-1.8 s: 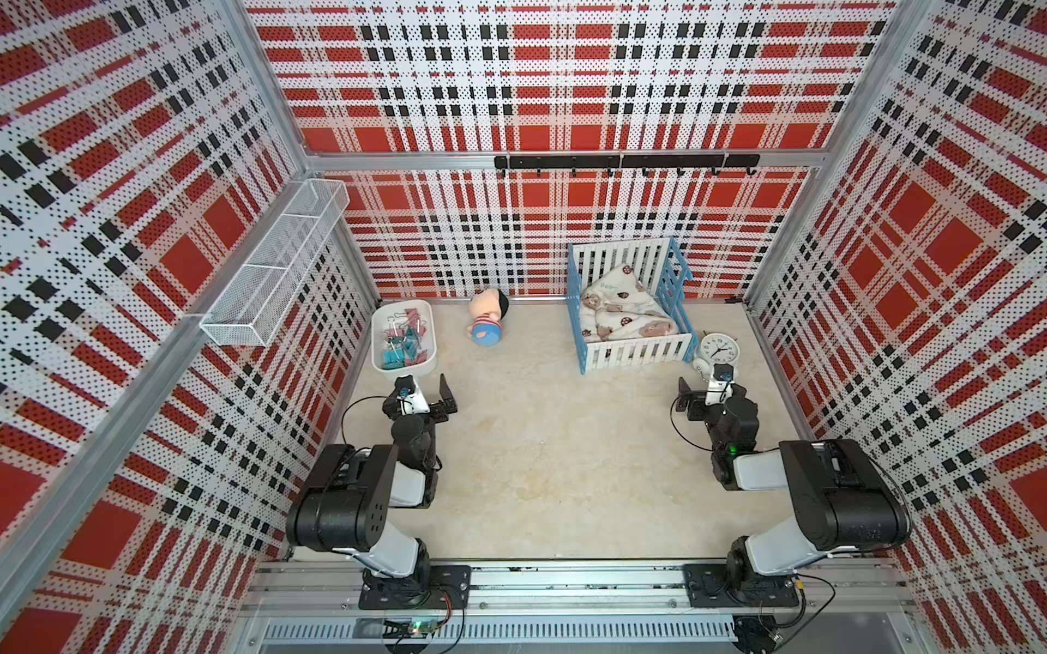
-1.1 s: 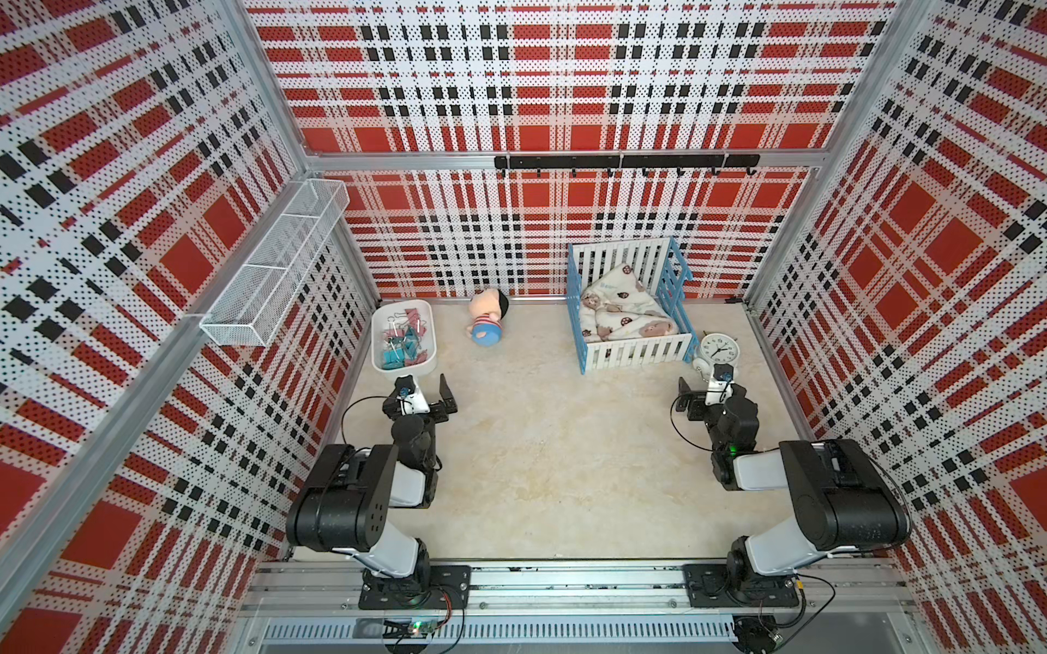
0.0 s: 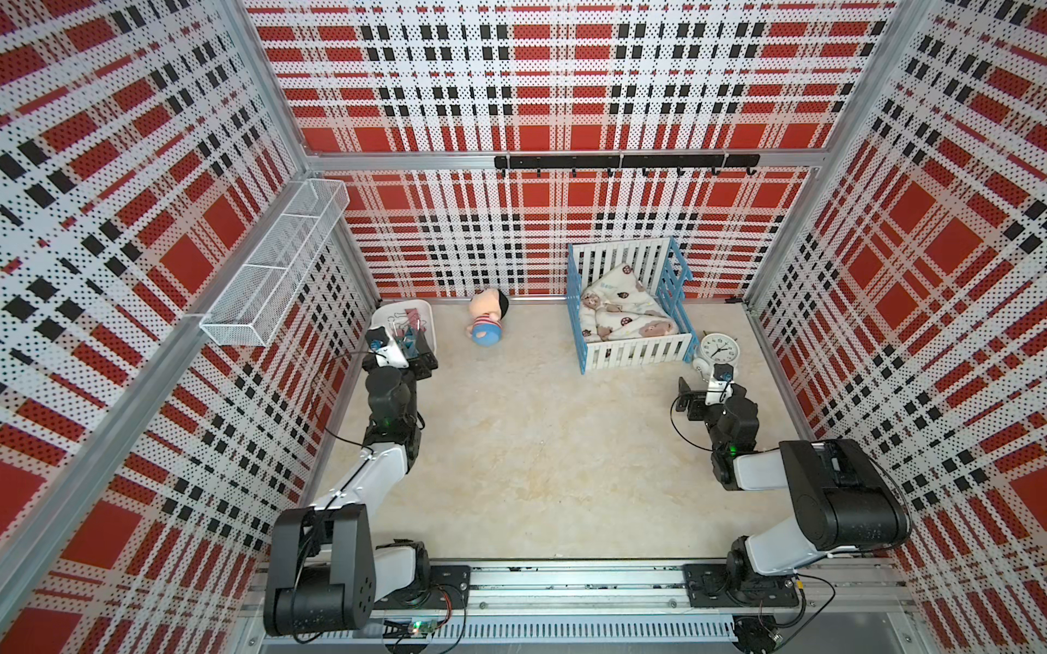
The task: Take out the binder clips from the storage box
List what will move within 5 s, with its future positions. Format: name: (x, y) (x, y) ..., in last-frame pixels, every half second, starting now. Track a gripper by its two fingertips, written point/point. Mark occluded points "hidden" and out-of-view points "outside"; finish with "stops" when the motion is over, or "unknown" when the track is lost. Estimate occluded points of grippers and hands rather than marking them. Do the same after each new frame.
white storage box: (402, 337) (404, 338) (404, 338) (404, 338) (420, 344) (434, 351) (451, 366) (488, 379) (526, 393) (548, 406) (551, 409)
pink binder clip: (398, 324) (398, 324) (398, 324) (398, 324) (413, 329) (428, 336) (445, 351) (483, 363) (523, 377) (546, 389) (550, 391)
pink binder clip: (412, 319) (412, 319) (412, 319) (412, 319) (429, 323) (444, 330) (461, 343) (501, 356) (542, 370) (564, 384) (568, 386)
pink binder clip: (419, 330) (419, 330) (419, 330) (419, 330) (434, 335) (449, 341) (466, 356) (504, 371) (543, 387) (564, 400) (568, 402)
robot's left gripper: (383, 343)/(420, 333) (370, 349)/(391, 338) (371, 359)/(391, 348) (377, 361)/(390, 355) (391, 361)/(396, 360) (402, 375)/(406, 374) (419, 389)/(423, 388) (442, 405)/(447, 404) (490, 414)/(494, 413) (514, 428)/(519, 427) (511, 422)/(528, 421)

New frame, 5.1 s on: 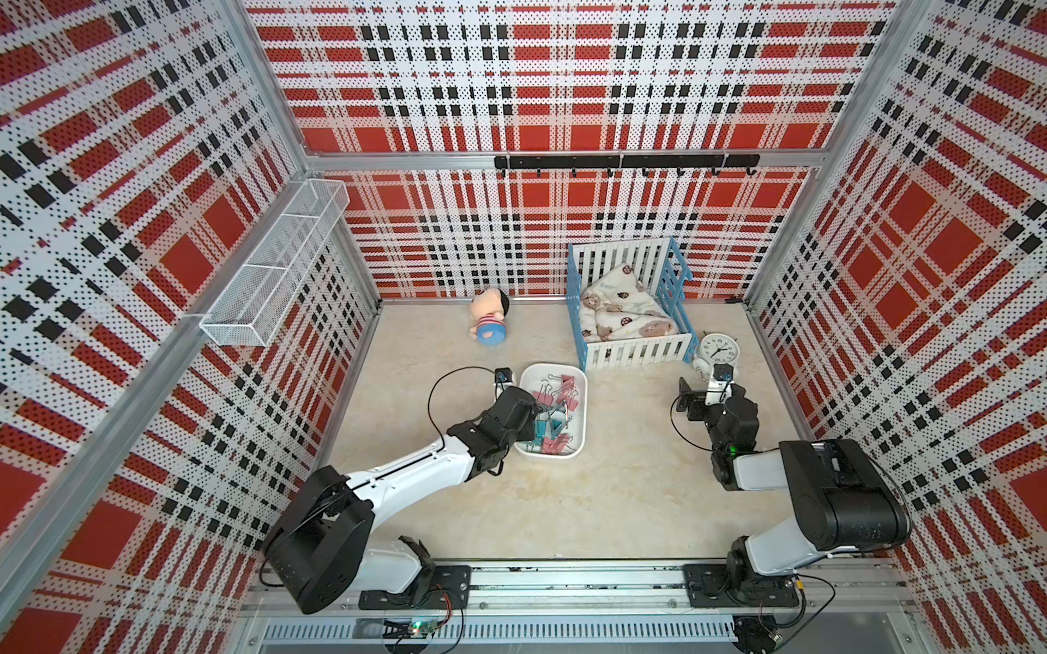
pink binder clip: (550, 391) (550, 391) (550, 391) (550, 391) (550, 391) (550, 391) (551, 388) (579, 382) (597, 410) (602, 426) (602, 427)
robot's left gripper: (509, 414)/(527, 412) (495, 384)/(511, 383) (511, 383)/(525, 383) (521, 392)/(535, 393) (526, 396)/(539, 396) stops
robot's right gripper: (682, 380)/(721, 380) (627, 328)/(662, 313) (559, 354)/(572, 343) (545, 368)/(551, 362) (544, 381)/(549, 377) (541, 382)/(542, 382) (544, 378)/(544, 377) (577, 362)/(578, 362) (604, 394)/(605, 394) (604, 410)/(605, 410) (607, 412)/(609, 411)

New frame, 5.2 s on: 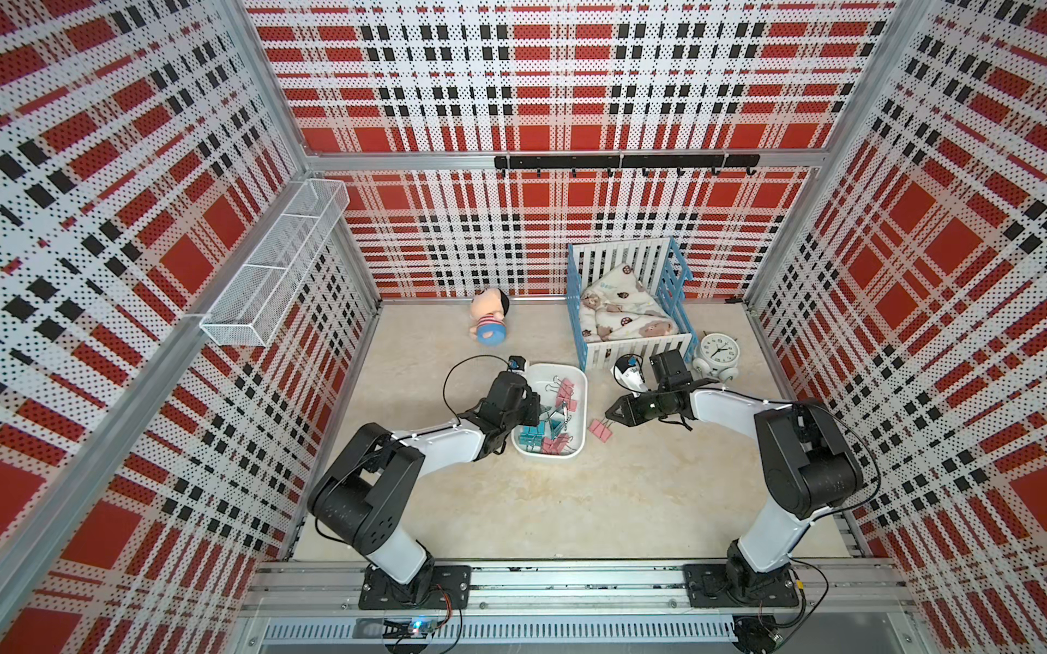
pink binder clip: (566, 389) (566, 389) (566, 389) (566, 389) (564, 392) (564, 395) (563, 397) (562, 394) (560, 384) (566, 385) (597, 377)
robot's right gripper: (607, 415)/(611, 414) (608, 395)/(615, 392) (562, 375)/(569, 369) (564, 380)/(571, 375) (565, 387)/(571, 381) (565, 389)/(570, 385) (566, 390)/(569, 388) (563, 384)/(564, 383) (561, 373)/(561, 372) (565, 378)/(566, 377) (609, 365)/(610, 364)

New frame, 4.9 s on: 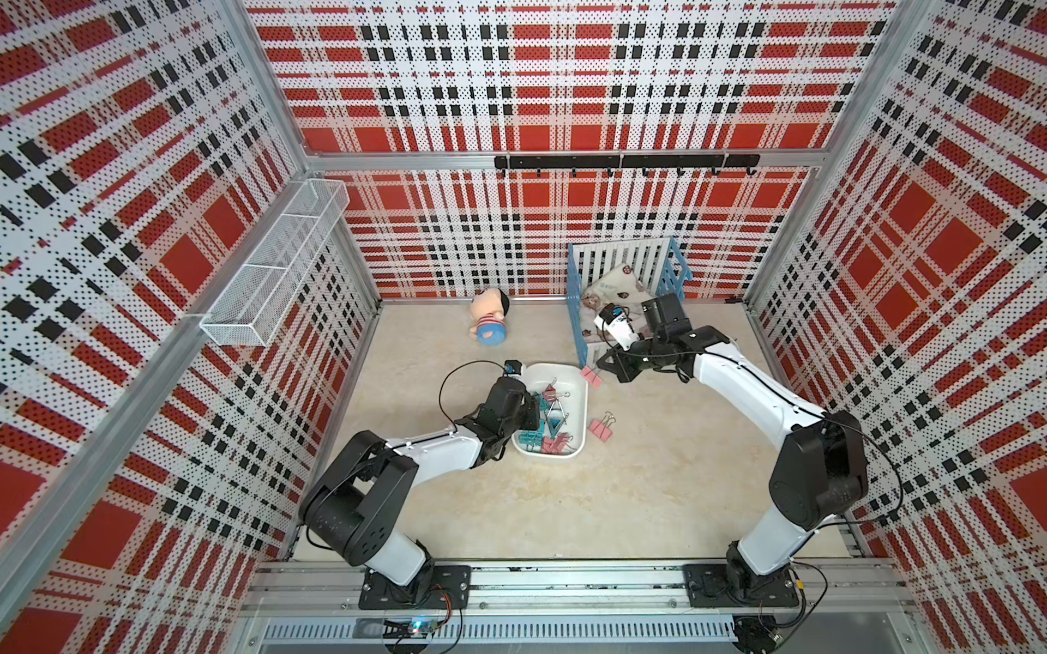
pink binder clip: (592, 374) (609, 387) (602, 396) stops
robot's right gripper: (598, 365)/(599, 364) (614, 376)/(615, 376) (607, 386)/(608, 385) (605, 387)/(606, 387) (604, 390)/(606, 389) (603, 390)/(608, 388) (595, 379)/(604, 374) (567, 376)/(575, 368) (562, 391)/(570, 383) stops

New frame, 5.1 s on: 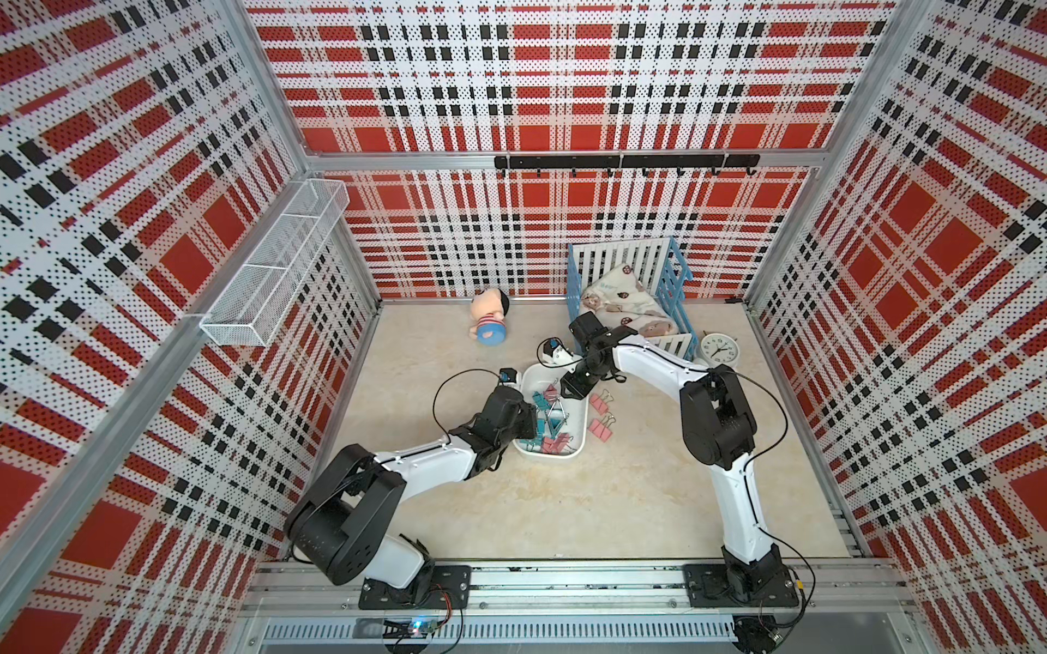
pink binder clip: (553, 392) (553, 392) (555, 392) (555, 393) (554, 394) (553, 393) (552, 378) (594, 363) (623, 378) (627, 384) (623, 390)
robot's right gripper: (563, 396)/(569, 388) (564, 397)/(568, 391) (565, 397)/(566, 395) (563, 399)/(568, 392) (561, 403)/(566, 396) (562, 402)/(564, 400) (557, 386)/(558, 384) (601, 374)/(602, 373) (632, 394)/(633, 395) (629, 392)/(629, 393) (625, 400)/(626, 402)

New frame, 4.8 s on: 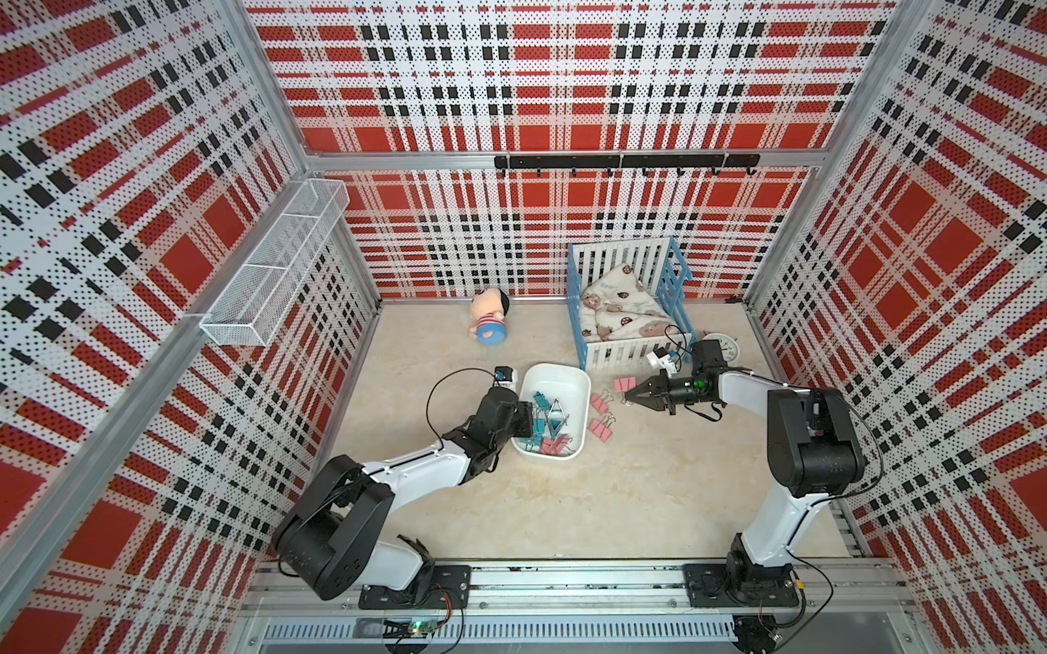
robot's left gripper: (519, 406)/(531, 406) (518, 407)/(530, 407) (517, 407)/(530, 407) (517, 406)/(530, 406) (517, 405)/(530, 405) (517, 405)/(530, 405) (515, 407)/(528, 407) (517, 409)/(530, 410) (514, 419)/(527, 419) (510, 426)/(522, 425) (511, 428)/(522, 428)
robot's right gripper: (626, 397)/(627, 398) (625, 403)/(626, 404) (626, 402)/(627, 404) (627, 399)/(629, 402) (627, 398)/(630, 402) (627, 394)/(631, 401) (643, 379)/(654, 385) (571, 391)/(583, 386) (545, 395)/(555, 389) (531, 404)/(541, 398) (530, 410)/(537, 405)

